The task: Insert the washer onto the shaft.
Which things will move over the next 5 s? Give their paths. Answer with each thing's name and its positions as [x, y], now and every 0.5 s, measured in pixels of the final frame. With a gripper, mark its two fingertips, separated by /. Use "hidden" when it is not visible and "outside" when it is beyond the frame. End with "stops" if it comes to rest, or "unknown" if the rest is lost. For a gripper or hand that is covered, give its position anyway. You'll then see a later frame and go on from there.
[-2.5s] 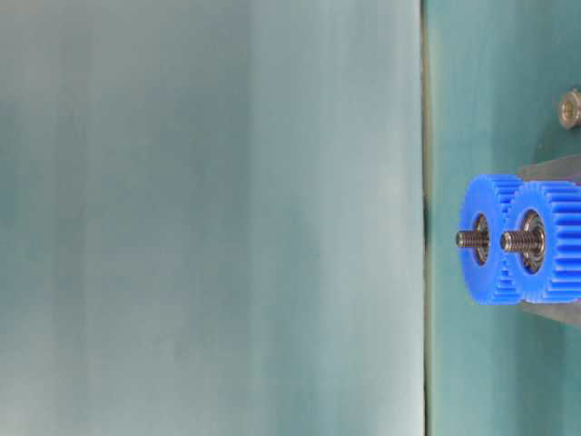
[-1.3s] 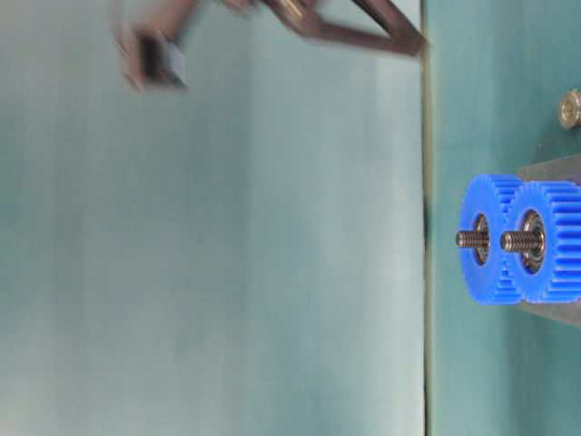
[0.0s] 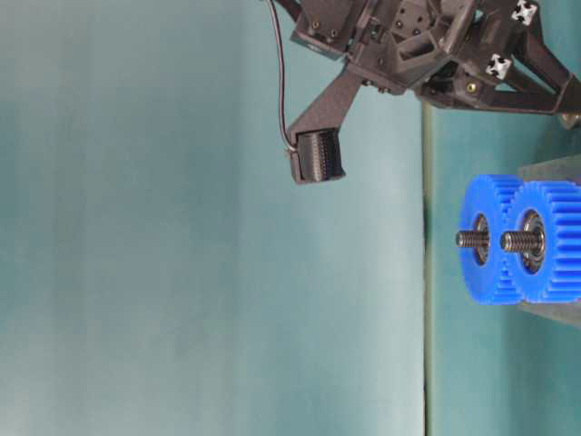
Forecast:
metal washer: [571, 109] [505, 132] [446, 161] [439, 225] [453, 241] [462, 241] [470, 241] [478, 239] stops
robot's right gripper: outside/[556, 113] [579, 95]/[559, 97] [437, 165]/[426, 163] [425, 242]/[414, 236] [454, 248]/[442, 241] [465, 247]/[452, 240] [467, 253]/[450, 244] [403, 261]/[382, 243] [532, 65]/[484, 90] outside outside

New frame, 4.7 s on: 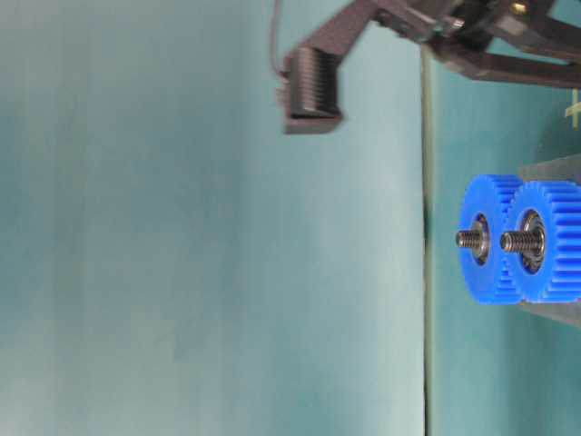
metal washer: hidden hidden hidden hidden [493, 236] [501, 239] [506, 243] [506, 244] [514, 243] [526, 242] [531, 242]
robot's right gripper: outside outside outside [490, 158]/[475, 159] [489, 236]/[473, 231] [498, 255]/[481, 249] [512, 243]/[494, 238] [508, 251]/[490, 245] [513, 248]/[495, 243] [517, 254]/[480, 243] [402, 234]/[384, 224]

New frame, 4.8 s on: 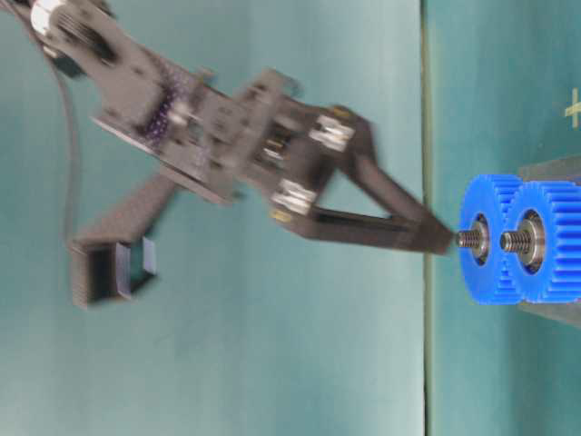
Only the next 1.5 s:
robot's right gripper: [448, 257]/[423, 244] [336, 190]/[327, 186] [286, 95]/[285, 102] [272, 14]/[274, 31]

